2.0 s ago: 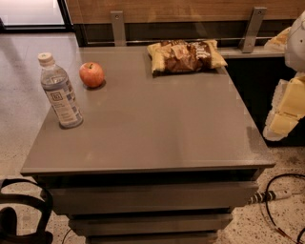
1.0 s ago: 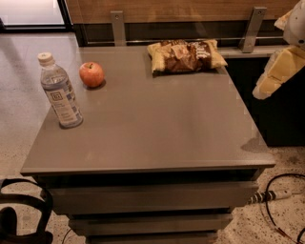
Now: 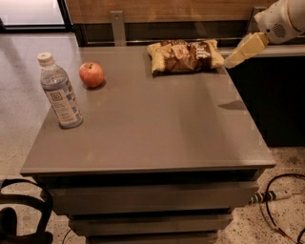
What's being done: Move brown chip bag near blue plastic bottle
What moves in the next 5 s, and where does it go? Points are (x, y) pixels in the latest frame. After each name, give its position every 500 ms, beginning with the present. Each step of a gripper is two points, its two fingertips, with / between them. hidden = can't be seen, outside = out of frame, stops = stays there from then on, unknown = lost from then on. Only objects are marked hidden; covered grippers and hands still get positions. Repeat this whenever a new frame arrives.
robot gripper with yellow fingers: (227, 65)/(255, 17) (213, 61)/(241, 17) (199, 58)/(226, 18) (185, 62)/(212, 25) (172, 66)/(198, 32) (163, 71)/(187, 39) (165, 71)/(182, 45) (168, 69)/(178, 49) stops

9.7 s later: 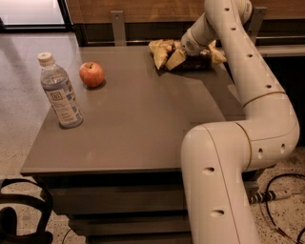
brown chip bag: (187, 55) (187, 55) (187, 55) (187, 55) (187, 55) (187, 55) (187, 55) (187, 55) (187, 55) (217, 47) (248, 39)
robot gripper with yellow fingers: (168, 68)/(177, 51) (168, 68)/(177, 51) (168, 68)/(177, 51) (168, 68)/(177, 51) (168, 68)/(177, 51) (168, 68)/(177, 51) (168, 68)/(177, 51) (168, 68)/(177, 51) (168, 68)/(177, 51) (197, 55)/(206, 39) (225, 45)/(234, 29)

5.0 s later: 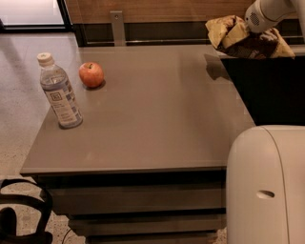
brown chip bag: (248, 39) (257, 30) (254, 22) (241, 23) (228, 27) (212, 31) (201, 35) (188, 42) (159, 58) (133, 72) (112, 81)
robot gripper with yellow fingers: (225, 45)/(234, 29) (234, 38)/(242, 19) (239, 35)/(244, 12) (233, 41)/(237, 13) (229, 50)/(231, 17) (222, 53)/(219, 18) (218, 53)/(212, 19) (207, 59)/(199, 26) (180, 75)/(170, 41) (156, 87)/(143, 53) (140, 92)/(121, 59)

